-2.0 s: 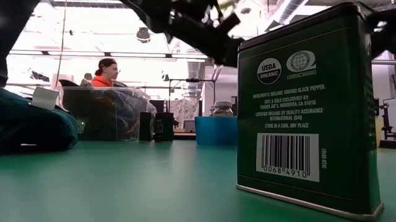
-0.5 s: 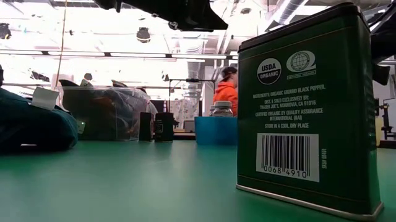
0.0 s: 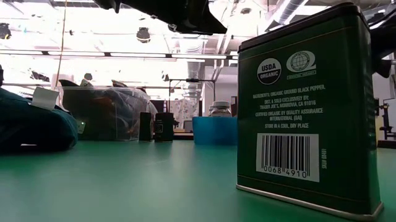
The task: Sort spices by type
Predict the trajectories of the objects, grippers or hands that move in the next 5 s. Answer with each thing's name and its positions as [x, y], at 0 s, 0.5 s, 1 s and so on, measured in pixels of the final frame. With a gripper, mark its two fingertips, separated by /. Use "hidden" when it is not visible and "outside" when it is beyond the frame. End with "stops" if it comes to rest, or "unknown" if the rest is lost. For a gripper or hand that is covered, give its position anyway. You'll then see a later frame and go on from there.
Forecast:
green pepper tin: [308, 112] [308, 112] [308, 112] [308, 112] [308, 112] [309, 113] [310, 113] [304, 116] [293, 121] [281, 126] [274, 126]
robot's left gripper: [214, 32]/[225, 31] [192, 49]/[201, 49] [171, 83]/[174, 82] [196, 56]/[180, 45] [242, 53]/[209, 23] [271, 36]/outside [305, 92]/[278, 78] [301, 91]/[289, 81] [302, 93]/[298, 88] [269, 115]/[271, 116] [264, 114]/[268, 114]
robot's right gripper: [289, 119]/[308, 120] [289, 95]/[305, 95] [280, 66]/[291, 66] [286, 68]/[298, 68] [285, 66]/[297, 67] [285, 66]/[297, 68] [286, 67]/[297, 68] [284, 63]/[295, 66] [283, 64]/[292, 67] [298, 77]/[295, 85] [288, 83]/[285, 91]

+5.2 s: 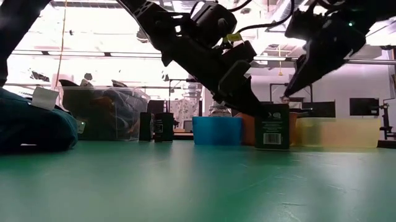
green pepper tin: [272, 126] [273, 126] [274, 126] [275, 126] [277, 126] [277, 126] [286, 126] [304, 115] [325, 96] [340, 94] [333, 106]
robot's left gripper: [262, 116]/[266, 116] [263, 116]/[267, 116] [263, 116]/[267, 116] [263, 115]/[269, 115] [257, 107]/[262, 105] [234, 125]/[234, 125] [185, 146]/[176, 149] [231, 129]/[229, 133] [251, 115]/[254, 120] [249, 117]/[253, 122] [245, 114]/[252, 120]
robot's right gripper: [288, 94]/[283, 99] [287, 112]/[281, 114] [275, 115]/[272, 116] [274, 114]/[272, 116] [277, 116]/[275, 117] [278, 116]/[275, 117] [285, 114]/[282, 115] [302, 103]/[297, 105] [323, 88]/[323, 89] [335, 88]/[340, 86] [315, 103]/[323, 102]

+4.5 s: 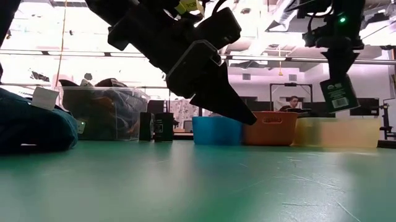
green pepper tin: [340, 94] [333, 106] [327, 118] [321, 130] stops
robot's left gripper: [249, 117]/[253, 122] [245, 114]/[252, 120] [245, 112]/[251, 118] [233, 104]/[240, 109] [200, 79]/[205, 84] [172, 93]/[173, 97] [174, 97]/[172, 100] [174, 112]/[168, 115] [168, 118]/[159, 121] [166, 118]/[154, 121] [157, 128]/[150, 130]
robot's right gripper: [335, 88]/[340, 86] [315, 103]/[323, 102] [315, 123]/[323, 122] [315, 121]/[326, 119] [299, 77]/[309, 79] [280, 42]/[285, 48] [279, 38]/[284, 44] [276, 45]/[281, 50] stops

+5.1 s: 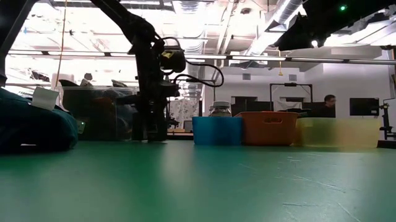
green pepper tin: [157, 126] [162, 109] [193, 106] [219, 105] [224, 118] [226, 125] [226, 125] [226, 125] [228, 125] [241, 120] [263, 109]
robot's left gripper: [158, 128]/[151, 129] [162, 110]/[156, 110] [186, 103]/[182, 100] [211, 122]/[209, 119] [230, 124]/[228, 120] [213, 106]/[206, 101] [200, 73]/[193, 71] [166, 61]/[163, 54] [155, 56]/[154, 47] [153, 59]/[151, 51] [149, 64]/[146, 56]
robot's right gripper: [275, 47]/[280, 52] [277, 52]/[280, 57] [287, 58]/[284, 69] [321, 57]/[312, 69] [326, 64]/[315, 76] [297, 80]/[293, 86] [248, 90]/[249, 93] [224, 86]/[225, 92] [219, 85]/[219, 94] [219, 118]/[218, 119] [239, 126]/[235, 126]

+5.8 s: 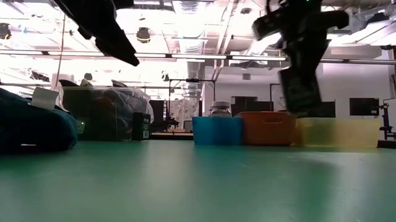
green pepper tin: [300, 90] [319, 76] [330, 96] [326, 114] [325, 125] stops
robot's left gripper: [139, 63]/[135, 54] [134, 59]/[129, 49] [135, 58]/[130, 47] [135, 58]/[130, 48] [135, 58]/[130, 48] [135, 58]/[130, 48] [143, 72]/[148, 68] [153, 92]/[155, 95] [164, 105]/[156, 111] [158, 105]/[158, 112] [145, 111]/[143, 114]
robot's right gripper: [307, 91]/[301, 90] [322, 78]/[323, 76] [329, 100]/[335, 96] [331, 123]/[338, 121] [327, 124]/[336, 121] [320, 107]/[329, 105] [284, 89]/[291, 90] [252, 57]/[257, 60] [266, 71]/[271, 70] [268, 63]/[273, 64] [265, 60]/[270, 61]

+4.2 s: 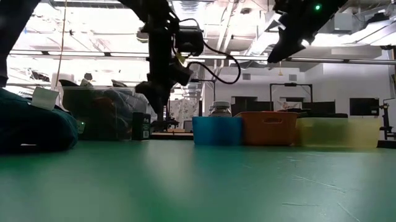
robot's left gripper: [164, 106]/[157, 113] [149, 110]/[149, 114] [143, 112]/[140, 113] [156, 105]/[151, 111] [153, 106]/[150, 112] [149, 105]/[143, 111] [143, 115]/[134, 121] [144, 116]/[136, 122] [153, 110]/[148, 116] [162, 102]/[159, 111] [154, 109]/[149, 117]
robot's right gripper: [268, 66]/[273, 66] [266, 62]/[272, 63] [265, 60]/[270, 61] [262, 62]/[267, 63] [259, 61]/[265, 62] stops

